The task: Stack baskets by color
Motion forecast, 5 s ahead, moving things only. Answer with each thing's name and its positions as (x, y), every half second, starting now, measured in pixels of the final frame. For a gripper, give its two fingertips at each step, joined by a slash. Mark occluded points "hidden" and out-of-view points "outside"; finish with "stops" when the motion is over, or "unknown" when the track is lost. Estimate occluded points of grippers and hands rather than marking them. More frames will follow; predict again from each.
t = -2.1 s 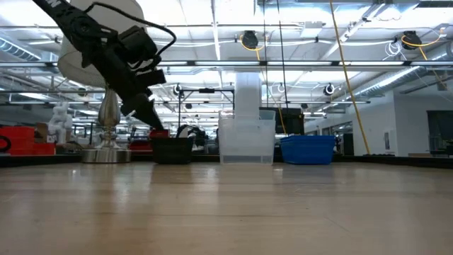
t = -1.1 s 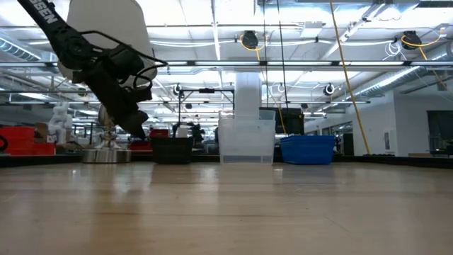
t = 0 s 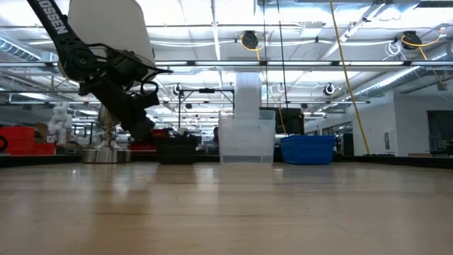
black plastic basket: (176, 150) (185, 150) (185, 150) (182, 150) (180, 150) stops
robot's left gripper: (156, 142)/(156, 142) (164, 133)/(164, 134) (176, 134)/(176, 134) (173, 144)/(173, 145) (164, 145)/(164, 146) (165, 124)/(165, 124) (161, 58)/(161, 57) (149, 54)/(148, 54) (138, 57)/(138, 57) (129, 78)/(129, 78) (129, 79)/(129, 79)
robot's right gripper: outside outside outside outside outside outside outside outside (349, 11)/(349, 11) (350, 35)/(350, 35) (359, 38)/(359, 38)

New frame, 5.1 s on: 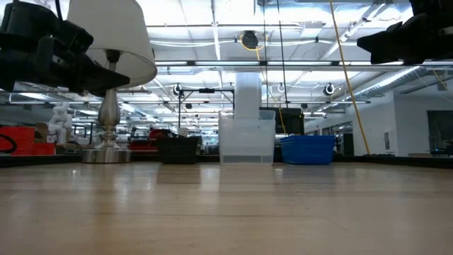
robot's left gripper: (129, 79)/(129, 79) (130, 78)/(129, 78) (127, 68)/(127, 68) (123, 67)/(123, 67) (117, 69)/(116, 69) (115, 66)/(114, 66) (116, 67)/(115, 67) (115, 67)/(115, 67) (114, 66)/(114, 66) (110, 70)/(110, 70) (103, 54)/(103, 54)
robot's right gripper: (361, 36)/(361, 36) (376, 25)/(376, 25) (374, 20)/(374, 20) (374, 25)/(374, 25) (366, 37)/(366, 37) (359, 45)/(359, 45) (351, 60)/(351, 60) (351, 66)/(351, 66) stops

